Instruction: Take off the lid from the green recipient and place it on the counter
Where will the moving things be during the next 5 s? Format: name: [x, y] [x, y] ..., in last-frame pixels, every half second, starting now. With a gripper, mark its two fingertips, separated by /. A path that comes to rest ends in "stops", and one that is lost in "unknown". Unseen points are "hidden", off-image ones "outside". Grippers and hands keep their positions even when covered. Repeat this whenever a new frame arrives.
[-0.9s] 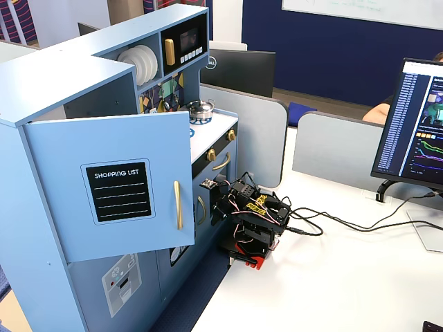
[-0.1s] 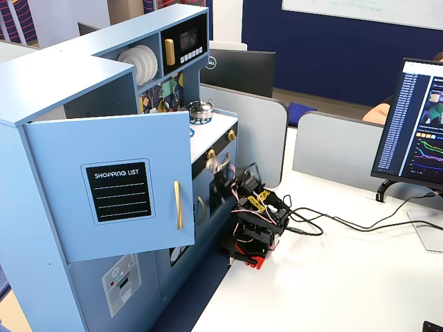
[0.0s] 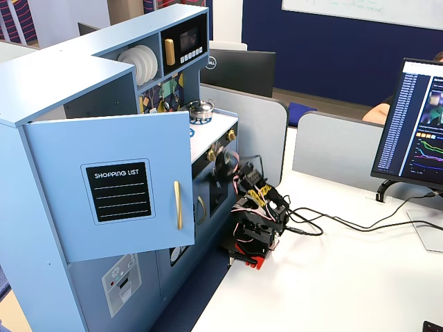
green lid: hidden hidden hidden hidden hidden hidden hidden hidden [195, 129] [195, 137] [195, 139]
black robot gripper: [208, 181]/[213, 185] [180, 143]/[181, 147] [173, 133]/[176, 144] [170, 131]/[176, 143] [171, 134]/[176, 143] [172, 137]/[175, 143] [177, 137]/[179, 141] [188, 133]/[190, 137] [196, 131]/[198, 135] [194, 137]/[197, 141] [191, 133]/[195, 138]

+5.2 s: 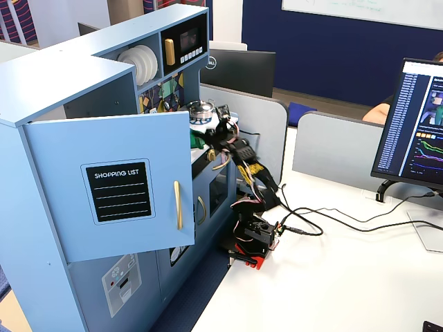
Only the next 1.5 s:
black robot gripper: [190, 129]/[195, 136] [197, 161]/[201, 165] [204, 192]/[207, 195] [211, 223]/[213, 224]

